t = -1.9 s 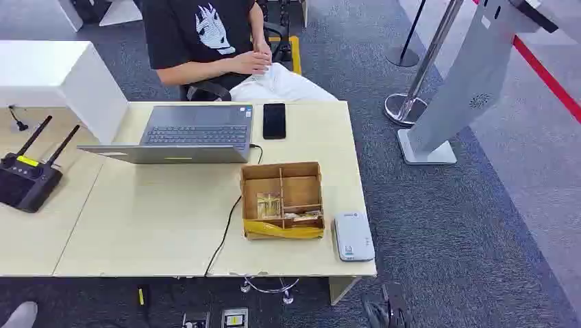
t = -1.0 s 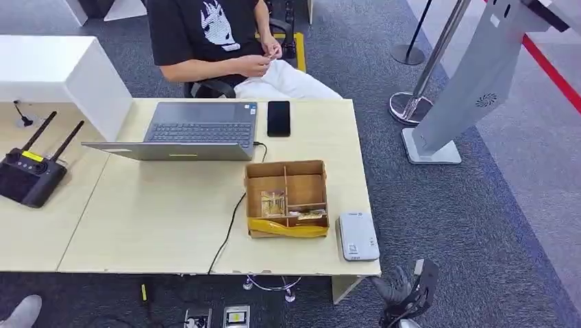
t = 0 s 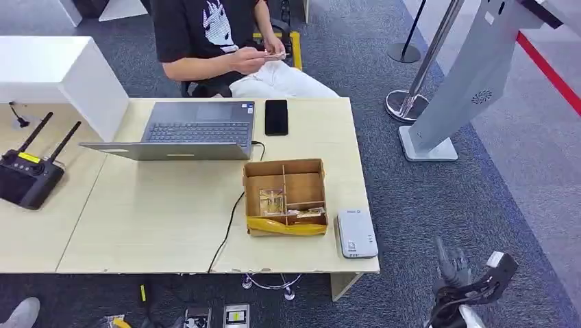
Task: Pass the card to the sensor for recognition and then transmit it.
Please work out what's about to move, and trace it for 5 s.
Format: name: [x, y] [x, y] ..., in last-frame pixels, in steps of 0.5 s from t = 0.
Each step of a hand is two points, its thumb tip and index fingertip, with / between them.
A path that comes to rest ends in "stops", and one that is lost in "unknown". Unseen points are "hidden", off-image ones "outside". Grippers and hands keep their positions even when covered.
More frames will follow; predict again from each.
gold printed card: [275, 56] [309, 91] [343, 126] [371, 162] [358, 174] [340, 153] [313, 167] [300, 192] stops
yellow printed card: hidden hidden hidden [301, 59] [302, 59] [301, 60] [300, 59] [298, 61] [305, 65] [321, 38] [332, 131]
right robot hand: [442, 265]/[439, 238] [427, 240]/[438, 213] [411, 215]/[437, 187] [389, 195]/[427, 161] [354, 184]/[382, 134] [343, 158]/[349, 132] [347, 145]/[340, 141] [362, 165]/[352, 162] [342, 180]/[364, 140] [328, 168]/[363, 107] [326, 162]/[358, 98]
left robot hand: outside outside outside [195, 307]/[188, 327] [201, 300]/[192, 327] [208, 295]/[195, 327] [212, 297]/[196, 327] [209, 303]/[195, 327] [201, 313]/[189, 327] [199, 315]/[188, 327] [203, 312]/[190, 327]
human hand on the left: [265, 53]/[269, 57] [297, 84]/[302, 89] [329, 115]/[335, 122] [355, 147]/[362, 155] [345, 151]/[350, 166] [328, 138]/[334, 150] [309, 122]/[316, 129] [283, 118]/[291, 126] [299, 176]/[296, 185] [317, 64]/[318, 74] [324, 124]/[325, 133]
human hand on the right: [274, 53]/[281, 56] [287, 53]/[290, 58] [299, 54]/[298, 59] [310, 54]/[304, 61] [310, 56]/[304, 63] [309, 57]/[304, 63] [308, 57]/[302, 63] [306, 58]/[301, 64] [313, 62]/[308, 68] [325, 38]/[329, 45] [332, 66]/[335, 76]

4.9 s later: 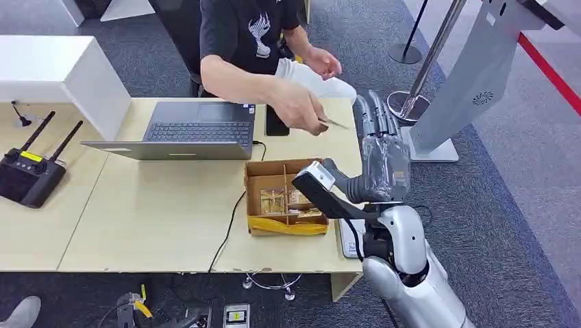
yellow printed card: [332, 123] [330, 163] [330, 161] [329, 159] [344, 167] [367, 189] [377, 212] [372, 224] [366, 232] [364, 218] [357, 173]
right robot hand: [327, 160]/[359, 96] [323, 168]/[358, 104] [328, 165]/[345, 124] [334, 162]/[332, 144] [349, 170]/[341, 161] [369, 191]/[361, 183] [378, 214]/[369, 207] [375, 227]/[365, 219] [370, 234]/[361, 227] [366, 221]/[358, 214] [358, 177]/[348, 169]
left robot hand: [202, 314]/[190, 327] [206, 304]/[193, 327] [206, 304]/[193, 327] [205, 304]/[193, 327] [201, 310]/[190, 327] [197, 315]/[186, 327] outside outside outside outside [190, 308]/[183, 327]
human hand on the left: [324, 118]/[327, 127] [321, 150]/[316, 159] [313, 169]/[304, 186] [305, 187]/[292, 212] [305, 194]/[288, 225] [305, 193]/[291, 225] [302, 193]/[295, 226] [302, 195]/[296, 229] [302, 195]/[297, 229] [300, 185]/[295, 208] [312, 156]/[304, 163]
human hand on the right: [334, 63]/[340, 73] [322, 76]/[319, 84] [322, 78]/[319, 86] [322, 80]/[319, 88] [322, 81]/[319, 90] stops

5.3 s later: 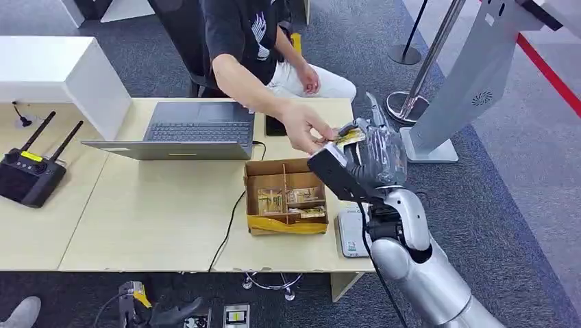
yellow printed card: [347, 138] [313, 66] hidden hidden hidden hidden hidden hidden hidden hidden hidden
right robot hand: [349, 143]/[339, 134] [320, 148]/[339, 99] [307, 166]/[328, 100] [304, 216]/[315, 153] [311, 223]/[317, 166] [315, 227]/[318, 175] [312, 226]/[313, 176] [308, 225]/[307, 177] [307, 225]/[306, 177] [310, 220]/[307, 190] [314, 210]/[311, 194]
left robot hand: [200, 299]/[191, 327] [210, 298]/[197, 327] [215, 301]/[200, 327] [210, 308]/[196, 327] [208, 310]/[195, 327] [209, 309]/[195, 327] [208, 309]/[195, 327] [208, 309]/[195, 327] [208, 309]/[195, 327] [202, 312]/[191, 327] [199, 313]/[189, 327]
human hand on the left: [335, 135]/[325, 148] [309, 70]/[303, 80] [275, 42]/[279, 49] [280, 53]/[284, 60] [275, 61]/[279, 68] [273, 66]/[277, 74] stops
human hand on the right: [318, 83]/[314, 92] [314, 77]/[310, 86] [272, 39]/[278, 48] [271, 49]/[279, 57] [267, 56]/[275, 64] [267, 60]/[275, 70] stops

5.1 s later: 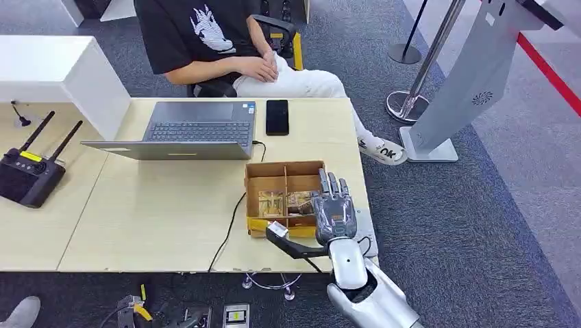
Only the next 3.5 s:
gold patterned card: [309, 207] [311, 186] [313, 164] [309, 145] [302, 134] [288, 106] [276, 46] hidden
right robot hand: [315, 207]/[312, 195] [320, 182]/[316, 172] [325, 156]/[320, 149] [320, 141]/[316, 132] [316, 137]/[314, 121] [309, 145]/[325, 103] [349, 158]/[377, 113] outside
left robot hand: [199, 314]/[189, 327] [200, 311]/[190, 327] [202, 308]/[191, 327] [208, 304]/[194, 327] [211, 302]/[196, 327] [210, 303]/[196, 327] [207, 309]/[194, 327] outside
human hand on the left: [273, 65]/[278, 73] [271, 58]/[277, 66] [269, 51]/[277, 59] [282, 94]/[291, 107] [298, 130]/[302, 142] [289, 103]/[291, 110] [278, 51]/[276, 58] [268, 63]/[270, 70]

